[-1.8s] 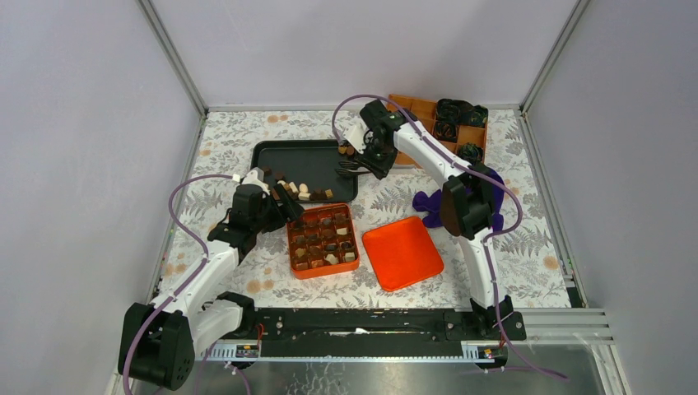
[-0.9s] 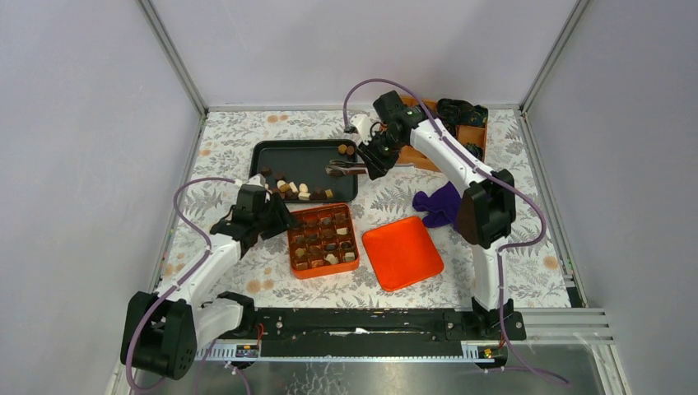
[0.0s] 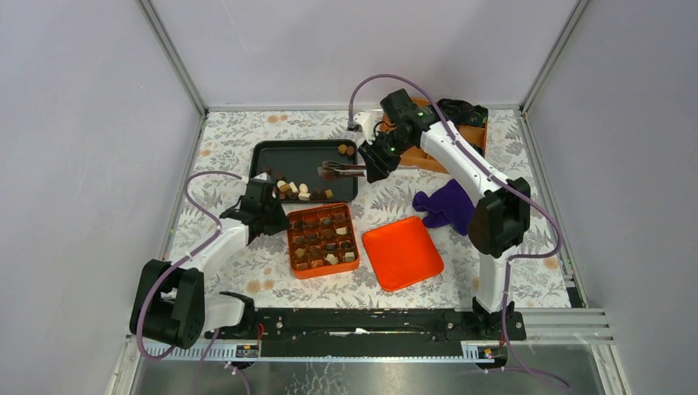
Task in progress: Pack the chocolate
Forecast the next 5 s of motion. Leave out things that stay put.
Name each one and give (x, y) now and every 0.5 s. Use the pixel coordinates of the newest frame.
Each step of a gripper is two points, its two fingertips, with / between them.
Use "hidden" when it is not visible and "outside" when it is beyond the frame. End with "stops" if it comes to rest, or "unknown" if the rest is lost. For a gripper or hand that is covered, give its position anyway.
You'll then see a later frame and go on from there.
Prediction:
orange chocolate box: (323, 240) (320, 230) (318, 224) (322, 230) (322, 233) (322, 235) (322, 235) (321, 239) (321, 245) stops
metal tongs with white handle: (366, 169) (367, 180) (374, 209) (362, 226) (361, 235) (360, 241) (357, 234) (354, 206) (358, 177) (356, 178) (359, 185)
dark chocolate piece: (325, 169) (317, 181) (322, 218) (311, 239) (311, 248) (312, 256) (314, 261) (317, 263) (317, 268) stops
robot's left gripper: (288, 224)/(290, 223) (284, 215)/(285, 215) (283, 205)/(285, 205) (287, 214)/(288, 214) (287, 218)/(288, 217) (287, 219)/(288, 218) (288, 219)/(289, 219) (287, 222)/(288, 222) (287, 231)/(288, 231) (283, 225)/(295, 220) (273, 216)/(291, 208)
robot's right gripper: (370, 180)/(374, 173) (370, 188)/(372, 181) (381, 215)/(381, 207) (366, 234)/(365, 224) (362, 241)/(361, 232) (366, 248)/(365, 239) (362, 247)/(361, 235) (358, 210)/(359, 201) (361, 186)/(363, 179) (358, 186)/(361, 179) (364, 194)/(367, 186)

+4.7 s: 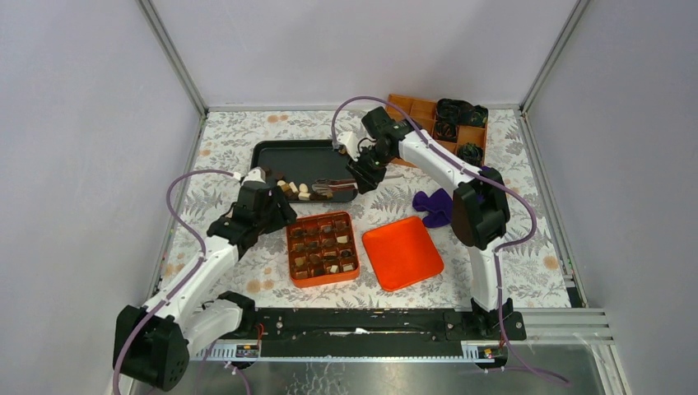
robot's left gripper: (277, 220)/(295, 213) (272, 215)/(291, 207) (271, 214)/(290, 206) (272, 214)/(291, 206) (272, 215)/(291, 207) (273, 216)/(292, 208) (273, 216)/(292, 208) (273, 216)/(292, 208) (273, 217)/(293, 209) (273, 217)/(292, 209) (264, 212)/(288, 202)

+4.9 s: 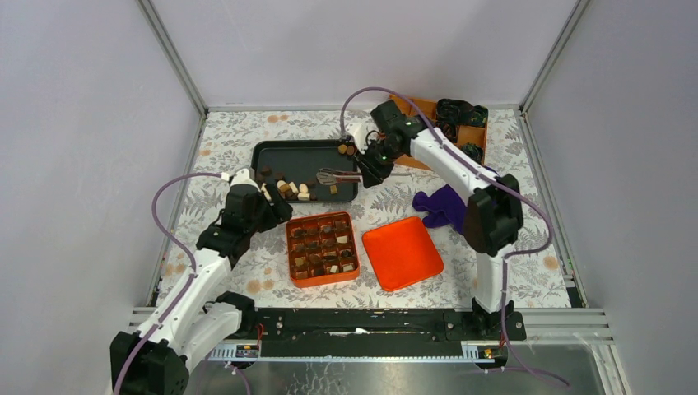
orange chocolate box: (323, 249) (323, 249) (323, 249) (323, 249) (323, 249) (323, 249) (322, 248) (320, 244) (317, 239) (315, 237) (320, 245)
metal tongs with white handle: (364, 177) (352, 227) (348, 242) (346, 248) (347, 243) (368, 215) (381, 198) (385, 195) (398, 185) (411, 178) (421, 191)
brown chocolate piece: (324, 177) (301, 242) (299, 260) (302, 273) (302, 273) (302, 273) (302, 272) (301, 270) (298, 265) (295, 263) (299, 270)
robot's left gripper: (269, 215)/(290, 207) (242, 198)/(269, 185) (238, 201)/(264, 187) (239, 201)/(265, 187) (245, 203)/(270, 190) (271, 219)/(285, 210) (284, 236)/(291, 232) (286, 230)/(287, 230) (278, 215)/(279, 214) (282, 220)/(283, 219) (287, 231)/(288, 231)
robot's right gripper: (366, 186)/(368, 181) (358, 232)/(358, 225) (351, 251)/(350, 244) (351, 256)/(348, 245) (350, 254)/(348, 247) (372, 215)/(373, 210) (383, 206)/(385, 201) (386, 203)/(387, 199) (398, 188)/(401, 184) (409, 186)/(412, 183) (422, 208)/(426, 205)

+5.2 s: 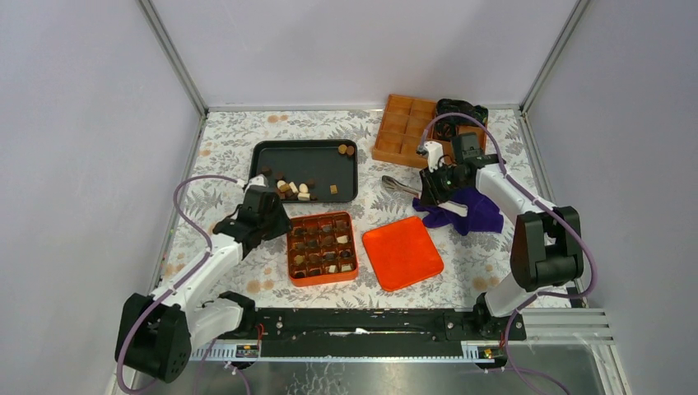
metal tongs with white handle: (424, 196) (411, 184) (407, 183) (403, 180) stops
robot's left gripper: (282, 227)/(291, 223) (269, 209)/(295, 199) (285, 202)/(308, 194) (304, 204)/(321, 197) (343, 242)/(360, 238) (370, 278)/(391, 278) (382, 274)/(406, 269) (378, 273)/(404, 265) (374, 271)/(400, 262) (358, 275)/(384, 264) (355, 276)/(381, 264)
robot's right gripper: (421, 203)/(425, 200) (407, 192)/(411, 188) (410, 191)/(416, 181) (413, 186)/(426, 169) (420, 232)/(432, 218) (426, 226)/(440, 218) (422, 220)/(435, 219) (421, 226)/(435, 229) (423, 229)/(436, 229) (419, 230)/(432, 231) (413, 235)/(425, 241)

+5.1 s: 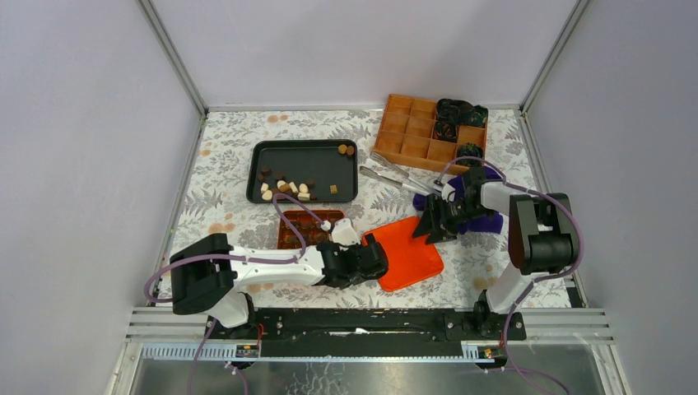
orange square lid: (402, 253) (402, 253) (400, 254) (400, 251) (400, 247) (400, 245) (400, 245) (401, 245) (402, 242) (406, 238) (406, 238)
robot's left gripper: (355, 276)/(381, 265) (357, 277)/(383, 266) (366, 271)/(389, 259) (369, 270)/(390, 260) (367, 261)/(386, 251) (378, 248)/(394, 236) (369, 257)/(392, 246) (365, 262)/(386, 252) (374, 259)/(393, 250) (378, 255)/(396, 246) (378, 255)/(398, 246)
robot's right gripper: (413, 236)/(425, 242) (418, 225)/(433, 228) (418, 235)/(430, 240) (416, 230)/(426, 235) (415, 226)/(425, 231) (414, 230)/(423, 236) (421, 223)/(432, 226) (419, 228)/(430, 232) (417, 226)/(425, 229) (426, 221)/(437, 222) (426, 229)/(437, 228)

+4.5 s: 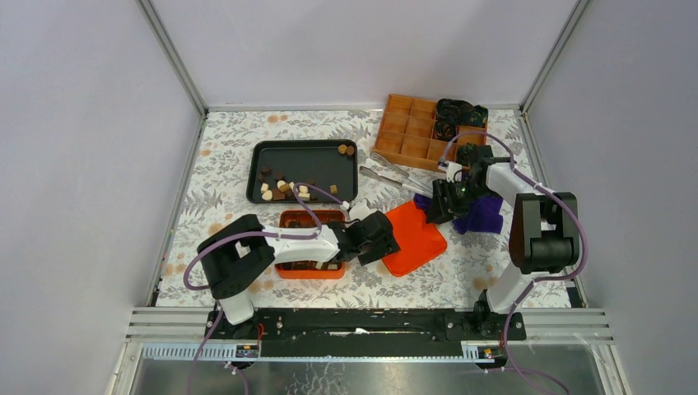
orange square lid: (406, 238) (406, 238) (405, 237) (410, 230) (423, 226) (424, 225) (424, 225) (423, 223) (421, 218) (412, 198) (402, 176)
robot's left gripper: (378, 255)/(396, 246) (378, 256)/(398, 247) (378, 257)/(397, 248) (387, 252)/(406, 244) (396, 247)/(415, 238) (397, 247)/(415, 239) (399, 247)/(417, 239) (399, 247)/(417, 239) (400, 246)/(417, 239) (390, 243)/(408, 236) (350, 206)/(363, 203)
robot's right gripper: (427, 221)/(438, 222) (426, 229)/(437, 228) (424, 224)/(433, 222) (429, 215)/(441, 212) (447, 210)/(462, 210) (445, 220)/(457, 221) (444, 224)/(458, 225) (441, 218)/(447, 220) (440, 212)/(444, 213) (439, 211)/(440, 211) (440, 164)/(440, 165)

